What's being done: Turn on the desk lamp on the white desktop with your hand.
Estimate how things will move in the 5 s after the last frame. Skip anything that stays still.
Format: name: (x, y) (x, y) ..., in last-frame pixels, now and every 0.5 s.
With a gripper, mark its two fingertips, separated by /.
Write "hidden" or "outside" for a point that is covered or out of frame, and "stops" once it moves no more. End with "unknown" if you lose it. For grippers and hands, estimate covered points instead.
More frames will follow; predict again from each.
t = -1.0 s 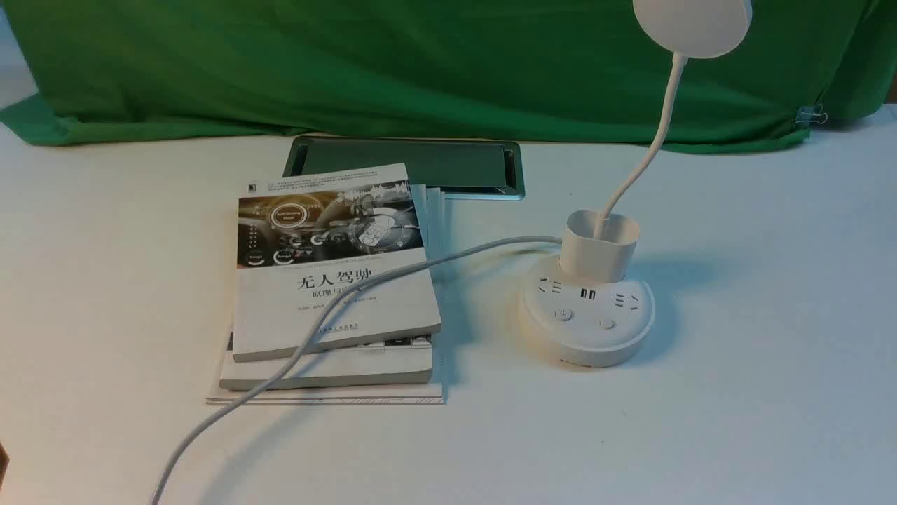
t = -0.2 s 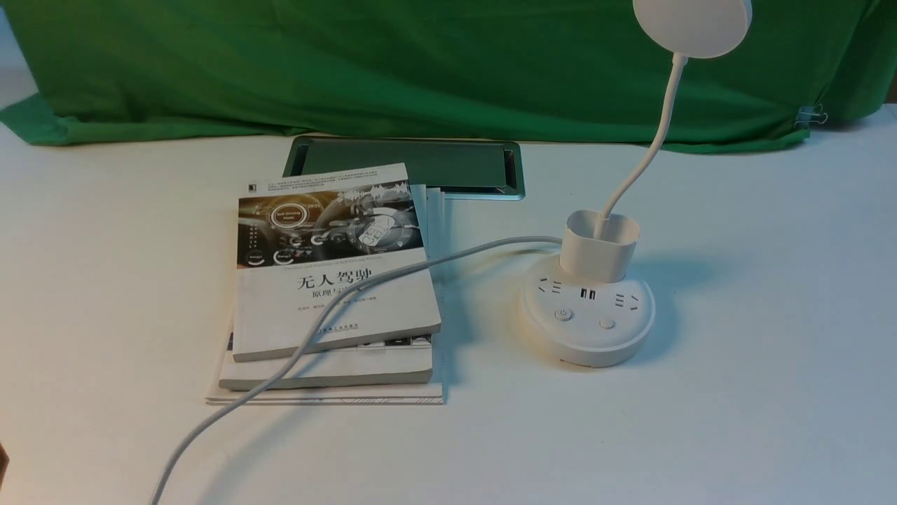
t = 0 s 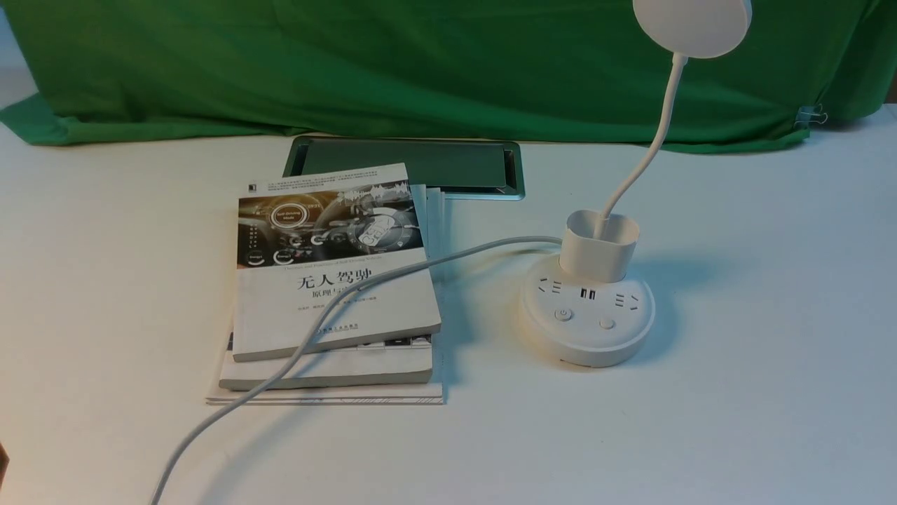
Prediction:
robot's right gripper: outside outside outside outside (779, 287)/(782, 284) (650, 315)/(652, 313) (613, 309)/(616, 308) (607, 319)/(609, 318) (606, 328)/(608, 326) (647, 256)/(650, 254) (838, 279)/(843, 277)

